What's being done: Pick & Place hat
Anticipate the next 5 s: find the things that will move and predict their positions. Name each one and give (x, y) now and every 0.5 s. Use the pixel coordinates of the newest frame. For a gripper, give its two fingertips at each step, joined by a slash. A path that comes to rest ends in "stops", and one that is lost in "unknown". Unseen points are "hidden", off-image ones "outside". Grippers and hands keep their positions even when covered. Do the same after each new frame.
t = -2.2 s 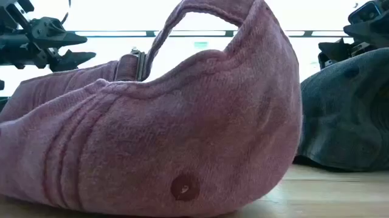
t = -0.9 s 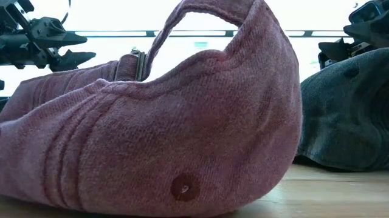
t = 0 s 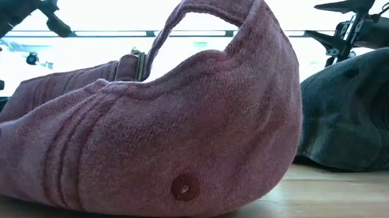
blue-gray baseball cap: (346, 111) (346, 111) (346, 111) (346, 111) (346, 111) (345, 118) (344, 125) (343, 126) (342, 125) (343, 126) (345, 129)
robot's left gripper: outside outside (152, 25)/(152, 10) (207, 79)/(212, 66) (235, 114)/(242, 103) (236, 133)/(245, 122) (250, 117)/(257, 104) (237, 127)/(248, 111) (240, 119)/(249, 102) (248, 121)/(256, 101) (261, 109)/(266, 97)
robot's right gripper: (313, 8)/(305, 30) outside/(302, 20) (326, 30)/(334, 52) (331, 46)/(339, 72) (341, 101)/(354, 119) (354, 147)/(361, 161) (358, 150)/(361, 162) (360, 152)/(362, 163) (361, 152)/(364, 164) (359, 153)/(362, 164) (337, 149)/(343, 159)

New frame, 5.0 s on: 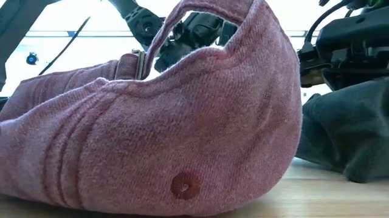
pink baseball cap: (149, 118) (149, 118) (149, 118) (149, 118) (149, 118) (149, 118) (143, 120) (143, 119) (167, 105) (189, 93) (197, 95)
blue-gray baseball cap: (345, 129) (277, 66) (222, 15) hidden hidden hidden hidden (261, 111) stops
robot's left gripper: (261, 109)/(266, 97) (238, 43)/(238, 42) (227, 6)/(228, 6) (249, 60)/(251, 59) (230, 37)/(237, 31) (151, 32)/(151, 18) (82, 75)/(66, 52) (78, 93)/(64, 73) (125, 29)/(129, 14) (141, 39)/(148, 25) (142, 30)/(147, 15)
robot's right gripper: (337, 149)/(343, 159) (317, 63)/(321, 78) (298, 21)/(306, 31) (306, 37)/(315, 46) (312, 39)/(317, 51) (266, 59)/(273, 84) (216, 106)/(234, 131) (189, 115)/(192, 118) (219, 65)/(219, 65) (216, 52)/(216, 52) (228, 60)/(228, 60)

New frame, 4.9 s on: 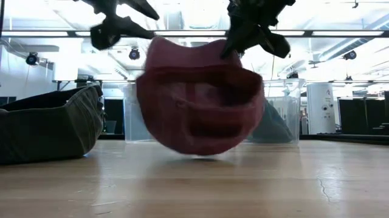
pink baseball cap: (199, 96) (189, 91) (184, 88) (166, 63) (158, 63) (166, 110) (167, 116) stops
dark olive baseball cap: (49, 125) (49, 125) (49, 125) (49, 125) (49, 125) (49, 125) (49, 125) (49, 125) (49, 125) (62, 116) (108, 94)
clear plastic bin: (158, 112) (158, 112) (158, 112) (158, 112) (160, 112) (167, 112) stops
robot's left gripper: (150, 31)/(155, 15) (152, 37)/(158, 22) (165, 45)/(168, 37) (153, 13)/(154, 12) (148, 34)/(148, 34) (156, 86)/(161, 86) (142, 40)/(147, 37) (71, 71)/(64, 71) (50, 103)/(39, 105) (82, 104)/(82, 104) (151, 51)/(151, 51)
robot's right gripper: (224, 58)/(224, 58) (220, 54)/(220, 55) (217, 50)/(217, 50) (222, 7)/(232, 22) (233, 15)/(245, 28) (232, 27)/(245, 41) (232, 34)/(244, 49) (206, 36)/(218, 53) (200, 39)/(213, 56) (201, 38)/(213, 55) (218, 18)/(226, 35)

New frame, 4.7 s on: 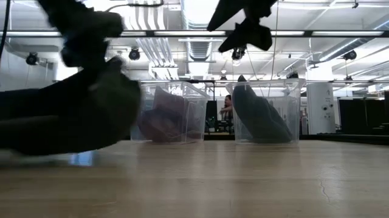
blue-gray baseball cap: (261, 111) (261, 111) (261, 111) (261, 111) (261, 111) (261, 111) (261, 111) (261, 112) (258, 114) (246, 116) (237, 116)
dark olive baseball cap: (70, 111) (133, 82) (187, 55) (203, 37) (222, 25) (228, 36) (269, 45) (273, 56) (263, 69) (255, 76) (249, 80)
clear plastic bin: (266, 111) (266, 111) (266, 111) (266, 111) (266, 111) (266, 111) (266, 111) (266, 111) (261, 111) (249, 110) (240, 110)
robot's left gripper: (116, 82)/(116, 82) (162, 42)/(162, 42) (188, 7)/(188, 7) outside outside outside outside (150, 37)/(162, 26) (138, 28)/(150, 16) (139, 29)/(151, 16) (142, 26)/(153, 13)
robot's right gripper: (210, 30)/(220, 49) (220, 20)/(230, 34) (220, 8)/(229, 20) (226, 5)/(236, 11) (233, 7)/(241, 9) (239, 9)/(239, 9) (268, 17)/(268, 17) (258, 21)/(258, 21) (253, 55)/(253, 55) (248, 86)/(249, 86) (263, 59)/(270, 61)

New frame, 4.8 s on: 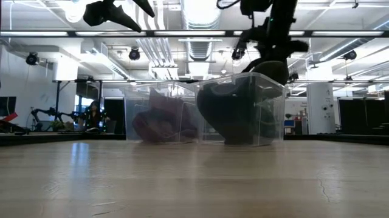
pink baseball cap: (164, 118) (164, 118) (164, 118) (164, 118) (164, 118) (164, 118) (164, 118) (164, 118) (148, 118) (156, 115) (158, 114)
blue-gray baseball cap: (237, 116) (237, 116) (237, 116) (237, 116) (244, 116) (248, 116) stops
dark olive baseball cap: (249, 80) (249, 80) (249, 80) (250, 80) (253, 84) (256, 87) (257, 87) (257, 87) (257, 87) (257, 87) (257, 83)
clear plastic bin: (164, 112) (164, 112) (164, 112) (164, 112) (164, 112) (164, 112) (164, 112) (164, 112) (154, 111) (160, 109) (161, 109)
clear plastic bin: (240, 110) (240, 110) (240, 110) (240, 110) (247, 111) (252, 112) stops
robot's left gripper: (140, 28)/(152, 15) (139, 31)/(150, 20) (156, 56)/(159, 57) (164, 61)/(166, 63) (161, 58)/(164, 58) (160, 58)/(164, 58) (147, 71)/(140, 77) (145, 88)/(141, 92) (150, 88)/(151, 88) (159, 82)/(159, 83) (159, 83)/(158, 83)
robot's right gripper: (264, 75)/(269, 76) (244, 34)/(251, 39) (239, 44)/(243, 48) (228, 53)/(232, 61) (241, 80)/(244, 85) (263, 62)/(265, 65) (254, 57)/(255, 59) (253, 58)/(255, 61) (260, 55)/(260, 57) (258, 67)/(256, 68) (251, 84)/(250, 85)

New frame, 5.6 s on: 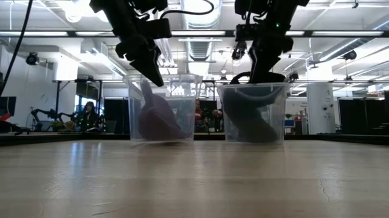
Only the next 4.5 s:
robot's left gripper: (161, 82)/(161, 82) (161, 82)/(160, 82) (163, 79)/(163, 79) (165, 74)/(164, 75) (158, 44)/(158, 40) (134, 17)/(131, 4) (100, 9)/outside (97, 21)/(89, 6) (100, 47)/(94, 33) (99, 74)/(94, 62)
robot's right gripper: (253, 83)/(251, 83) (260, 99)/(257, 98) (268, 92)/(267, 92) (271, 79)/(266, 80) (273, 30)/(272, 39) outside/(305, 18) outside/(326, 14) outside/(319, 19) (319, 13)/(307, 35) (305, 48)/(299, 64)

